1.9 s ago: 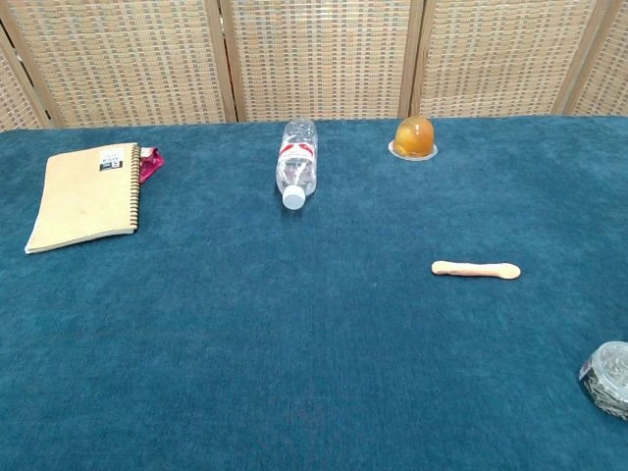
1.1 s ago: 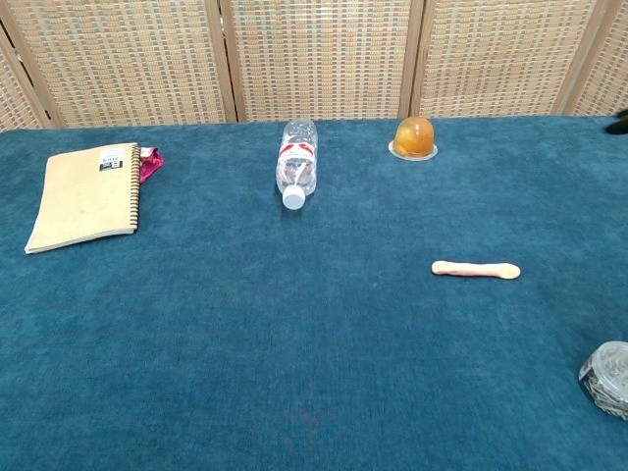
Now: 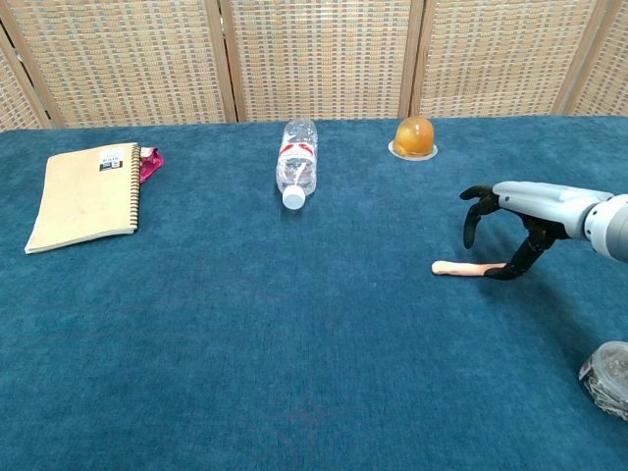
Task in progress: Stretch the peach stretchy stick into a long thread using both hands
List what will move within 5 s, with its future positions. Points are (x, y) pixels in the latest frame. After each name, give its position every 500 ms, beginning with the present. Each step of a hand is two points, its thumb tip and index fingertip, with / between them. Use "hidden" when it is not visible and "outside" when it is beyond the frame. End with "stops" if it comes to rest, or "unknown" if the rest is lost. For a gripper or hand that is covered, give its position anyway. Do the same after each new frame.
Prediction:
peach stretchy stick: (476, 270) (476, 270) (476, 270) (475, 261) (447, 237) (370, 195) (308, 177) (289, 181) (291, 184) (299, 183) (305, 180)
left robot hand: outside outside outside outside outside outside (34, 129)/(79, 31) (176, 154)/(209, 95) (244, 179)/(268, 136) (280, 191)/(297, 159) (289, 188)/(304, 162)
right robot hand: (486, 274)/(468, 246) (484, 276)/(471, 257) (476, 280)/(464, 263) (473, 269)/(464, 256) (447, 244)/(439, 232) (372, 201)/(368, 188) (305, 181)/(305, 169) (285, 184)/(287, 172) (288, 187)/(289, 174) (295, 187)/(298, 172) (301, 184)/(305, 170)

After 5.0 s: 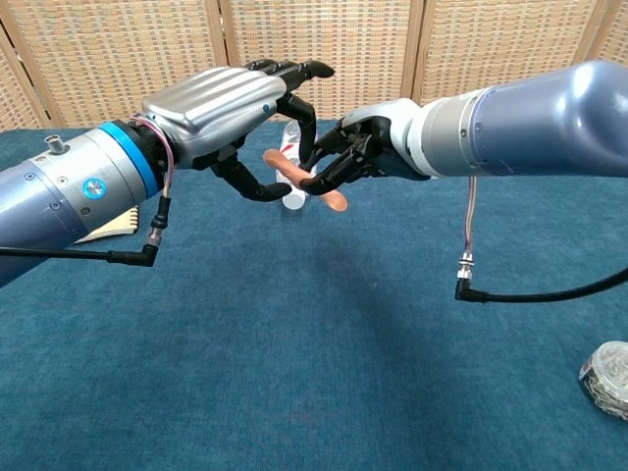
peach stretchy stick: (305, 180) (307, 180) (306, 179) (307, 181) (310, 178) (311, 171) (308, 162) (292, 136) (243, 107) (237, 103) (287, 109)
left robot hand: (289, 188)/(304, 162) (296, 185)/(306, 168) (299, 182)/(304, 168) (301, 183)/(302, 170) (297, 180)/(296, 167) (287, 169)/(285, 159) (264, 151)/(262, 142) (199, 108)/(197, 98) (72, 57)/(67, 46) outside outside
right robot hand: (301, 184)/(305, 170) (302, 185)/(307, 170) (303, 185)/(309, 170) (305, 187)/(309, 173) (308, 186)/(310, 174) (317, 184)/(318, 173) (338, 182)/(340, 171) (370, 175)/(371, 164) (404, 168)/(406, 157) (435, 163)/(438, 153) (518, 160)/(522, 150)

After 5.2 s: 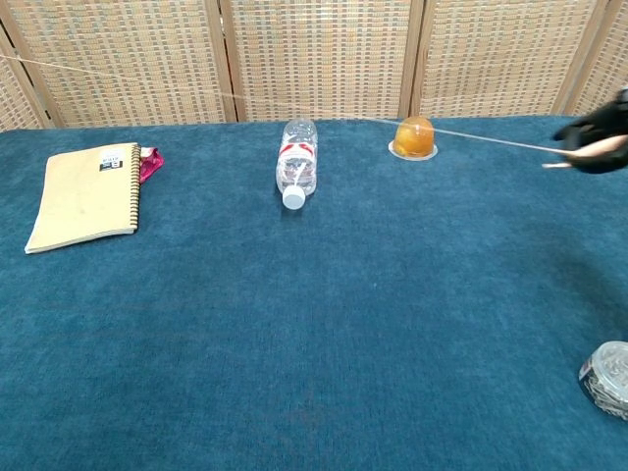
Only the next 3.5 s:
peach stretchy stick: (314, 111) (314, 127) (314, 133) (364, 157) (434, 192) (45, 7) hidden (110, 54)
right robot hand: (566, 158)/(570, 148) outside outside outside outside outside outside (626, 138)/(623, 128)

